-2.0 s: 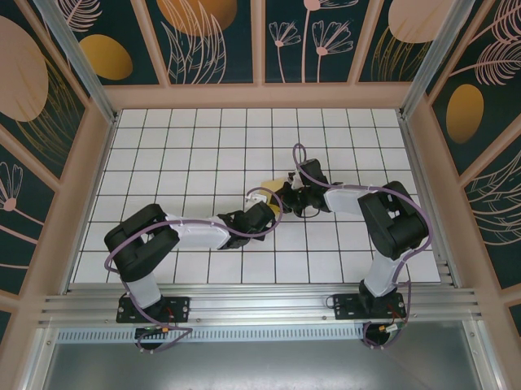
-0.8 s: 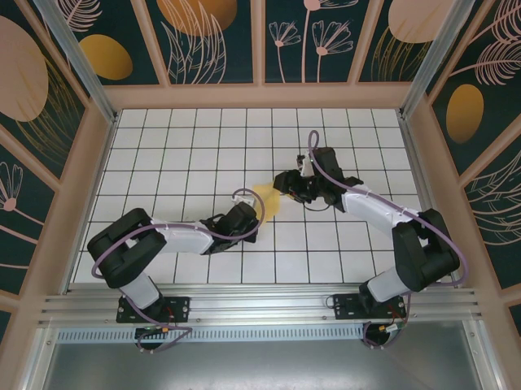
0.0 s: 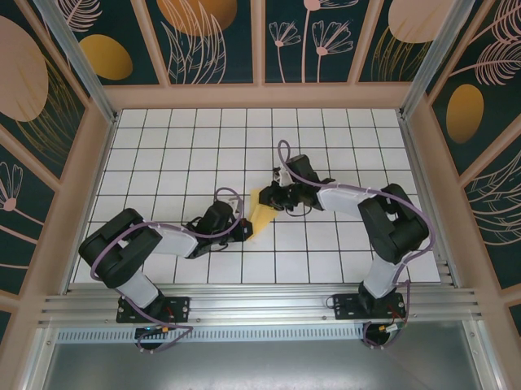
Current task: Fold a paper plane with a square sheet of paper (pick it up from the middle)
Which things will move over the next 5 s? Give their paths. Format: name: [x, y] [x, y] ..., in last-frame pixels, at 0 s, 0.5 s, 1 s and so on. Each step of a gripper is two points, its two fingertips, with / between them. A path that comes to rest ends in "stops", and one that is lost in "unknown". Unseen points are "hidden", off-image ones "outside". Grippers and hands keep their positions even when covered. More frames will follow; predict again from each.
robot's right gripper: [258, 202]/[260, 203] [253, 204]/[256, 206] [251, 204]/[253, 205] [247, 204]/[250, 206] [249, 206]/[252, 207] [253, 205]/[256, 207] [250, 207]/[253, 208] stops

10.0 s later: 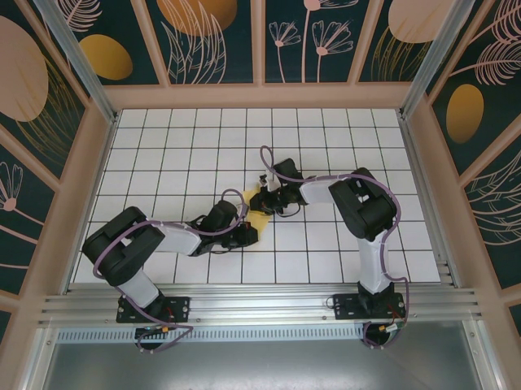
robot's left gripper: [258, 239]/[259, 239] [255, 248]/[255, 247] [230, 226]/[231, 226] [244, 226]/[245, 226] [251, 223]/[252, 223] [250, 227]/[251, 227] stops
robot's right gripper: [250, 210]/[252, 211] [250, 210]/[252, 211] [252, 209]/[254, 211] [253, 209]/[255, 211] [253, 209]/[255, 211] [257, 207]/[260, 210] [249, 202]/[251, 204] [254, 208]/[256, 210] [270, 197]/[273, 199] [281, 184]/[284, 186] [254, 207]/[255, 208]

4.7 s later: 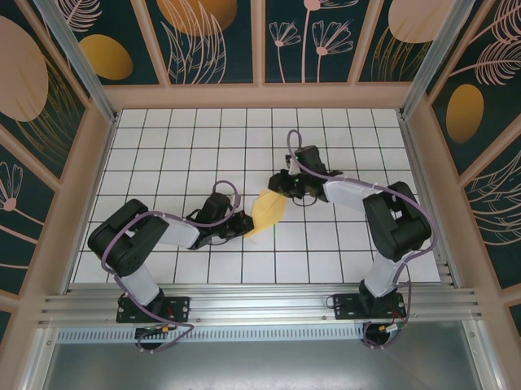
robot's left gripper: [253, 226]/[254, 226] [254, 226]/[254, 226] [253, 227]/[254, 227] [253, 226]/[254, 226] [254, 226]/[254, 226] [253, 228]/[253, 227] [264, 208]/[265, 208] [258, 223]/[259, 223] [249, 238]/[249, 238] [239, 236]/[240, 236] [247, 209]/[248, 209]
robot's right gripper: [269, 186]/[273, 188] [254, 214]/[255, 214] [269, 204]/[270, 204] [286, 189]/[288, 190] [264, 193]/[266, 194] [266, 204]/[267, 205] stops

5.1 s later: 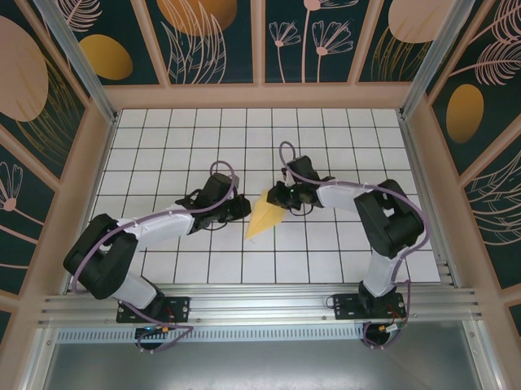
robot's left gripper: [247, 208]/[249, 208] [247, 210]/[252, 209] [249, 213]/[256, 212] [250, 215]/[258, 214] [253, 217]/[259, 216] [253, 220]/[260, 219] [255, 223]/[261, 222] [257, 225]/[262, 224] [256, 227]/[261, 225] [254, 228]/[258, 226] [251, 226]/[256, 225]
robot's right gripper: [268, 200]/[271, 201] [289, 199]/[296, 203] [285, 212]/[291, 218] [277, 212]/[282, 218] [278, 208]/[284, 214] [279, 214]/[286, 220] [277, 214]/[284, 220] [270, 207]/[277, 213] [267, 211]/[273, 217] [262, 212]/[268, 216] [261, 214]/[264, 215]

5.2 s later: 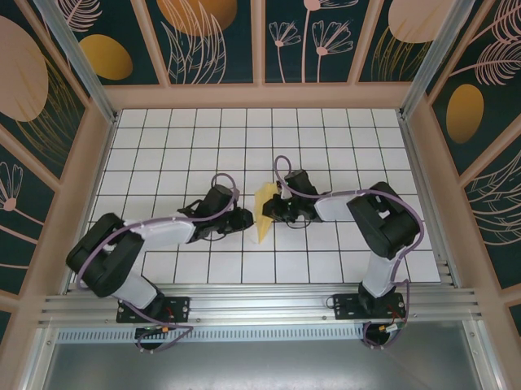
yellow sheet of paper: [266, 209] [277, 192] [265, 203] [261, 205] [258, 205] [257, 206] [257, 206] [257, 206] [258, 205] [258, 204] [257, 201]
robot's left gripper: [246, 222]/[252, 220] [216, 212]/[226, 209] [196, 213]/[206, 208] [201, 218]/[213, 212] [222, 214]/[235, 208] [226, 210]/[239, 204] [230, 213]/[244, 206] [238, 212]/[250, 205] [242, 211]/[254, 203] [248, 206]/[254, 202] [250, 202]/[250, 201]
robot's right gripper: [262, 213]/[264, 213] [286, 184]/[287, 184] [262, 210]/[269, 207] [254, 195]/[269, 195] [269, 210]/[269, 211] [264, 215]/[265, 215] [269, 215]/[269, 216] [269, 215]/[270, 215] [269, 215]/[270, 215] [269, 215]/[270, 215] [271, 203]/[276, 204]

